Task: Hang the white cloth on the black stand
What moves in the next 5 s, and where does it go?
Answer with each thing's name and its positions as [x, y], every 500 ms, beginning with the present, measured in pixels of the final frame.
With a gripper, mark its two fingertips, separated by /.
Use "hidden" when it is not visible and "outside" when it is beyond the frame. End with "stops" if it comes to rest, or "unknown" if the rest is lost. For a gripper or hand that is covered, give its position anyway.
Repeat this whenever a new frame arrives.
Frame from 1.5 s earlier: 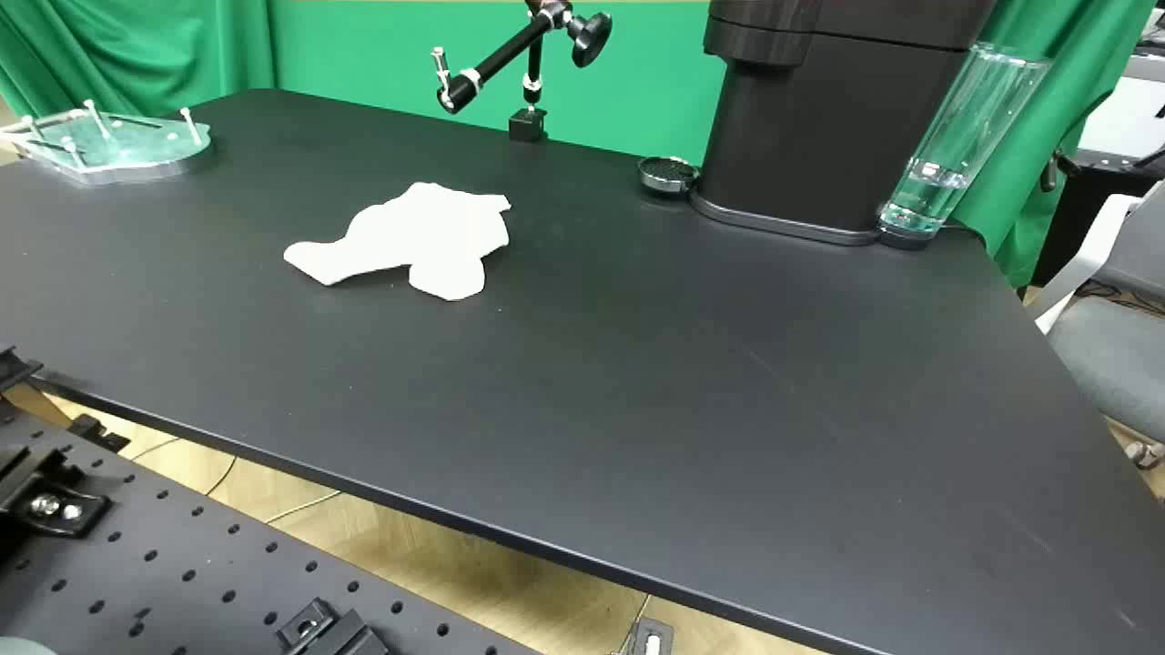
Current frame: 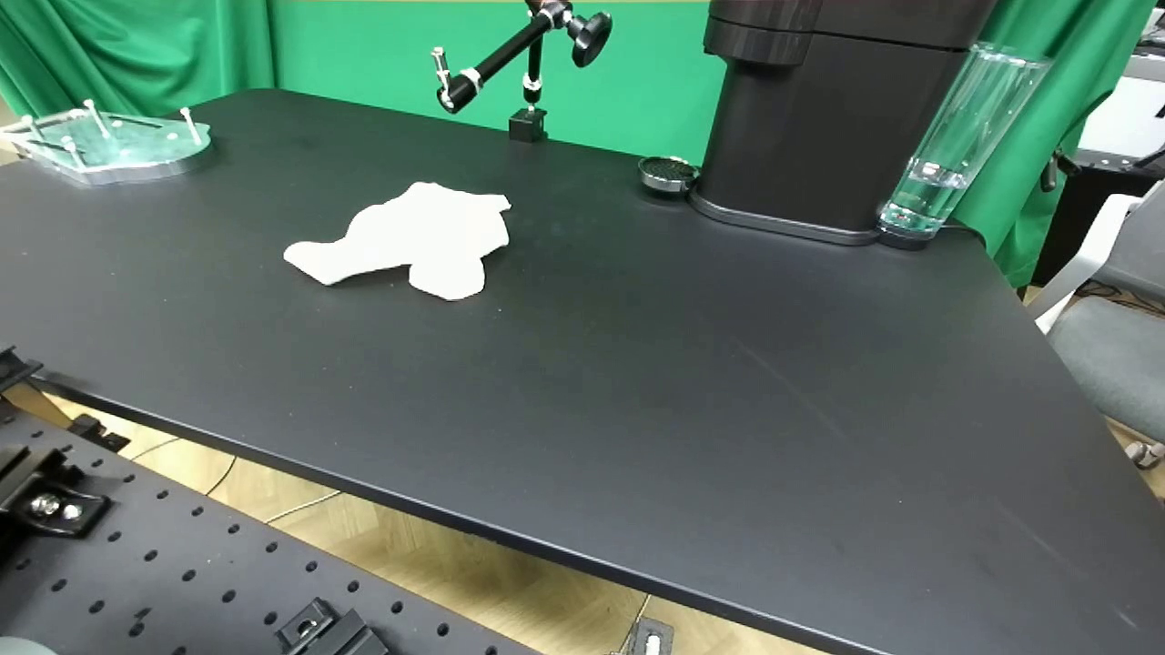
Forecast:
black two-finger gripper: outside outside outside outside outside [391, 127]/[497, 129] [402, 159]/[500, 160] [414, 198]/[503, 198] [429, 215]/[484, 213] [434, 209]/[450, 209] [415, 159]/[423, 159]

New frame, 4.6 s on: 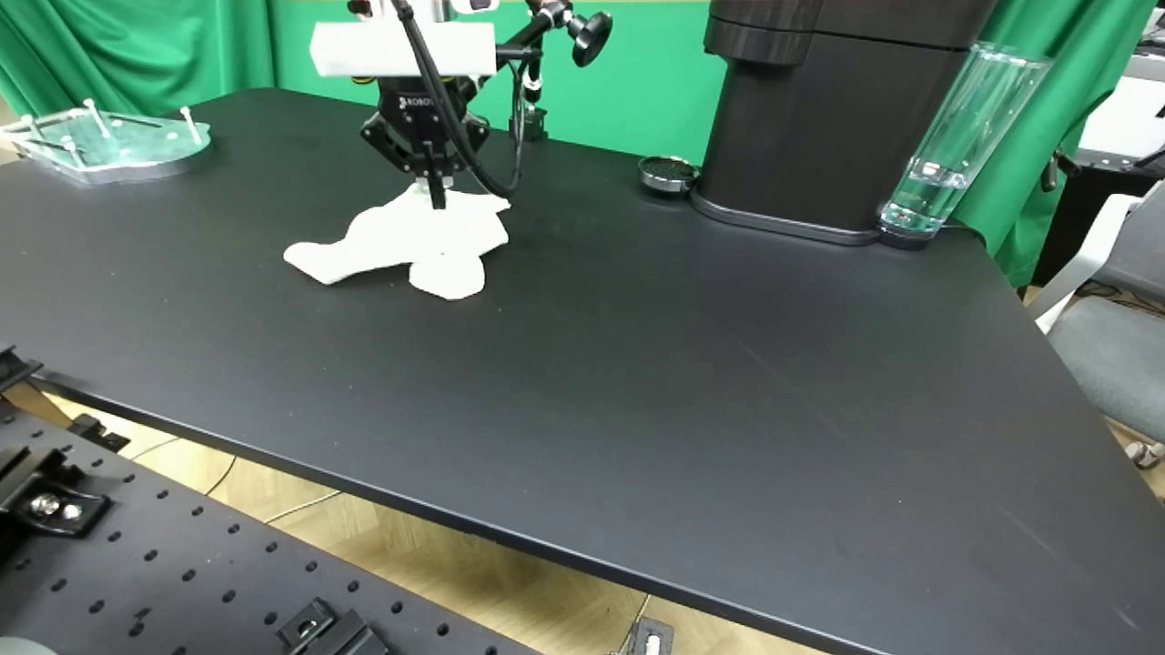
white cloth: [419, 235] [409, 216] [399, 196] [385, 157] [432, 134] [460, 120] [485, 108] [502, 98] [493, 104] [491, 115] [493, 120]
black two-finger gripper: [435, 207]/[442, 207] [410, 147]/[419, 147] [386, 87]/[395, 87] outside outside outside outside outside outside [540, 74]/[553, 75] [541, 107]/[557, 111]

